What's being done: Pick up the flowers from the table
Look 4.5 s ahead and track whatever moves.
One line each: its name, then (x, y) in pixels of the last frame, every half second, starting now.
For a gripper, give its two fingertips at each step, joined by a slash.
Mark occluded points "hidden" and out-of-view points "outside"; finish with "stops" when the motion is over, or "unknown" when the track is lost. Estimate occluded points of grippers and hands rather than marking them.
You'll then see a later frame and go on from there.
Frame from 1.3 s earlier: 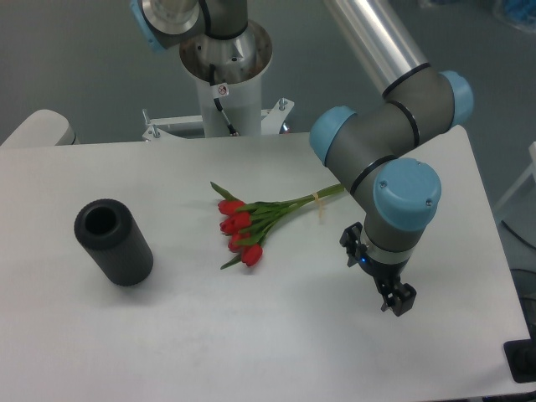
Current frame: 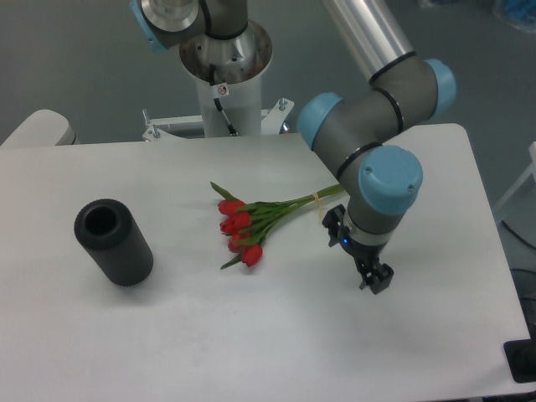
bunch of red tulips: (266, 218) (266, 218) (266, 218) (266, 218) (266, 218) (268, 219) (278, 225) (299, 241) (315, 263) (326, 290)
gripper: (363, 284)/(334, 245) (333, 247)/(308, 210) (319, 231)/(297, 196) (306, 224)/(285, 189) (299, 221)/(278, 188) (288, 213)/(282, 204) (299, 219)/(296, 214) (324, 232)/(322, 228) (348, 256)/(345, 253) (352, 288)/(349, 284)

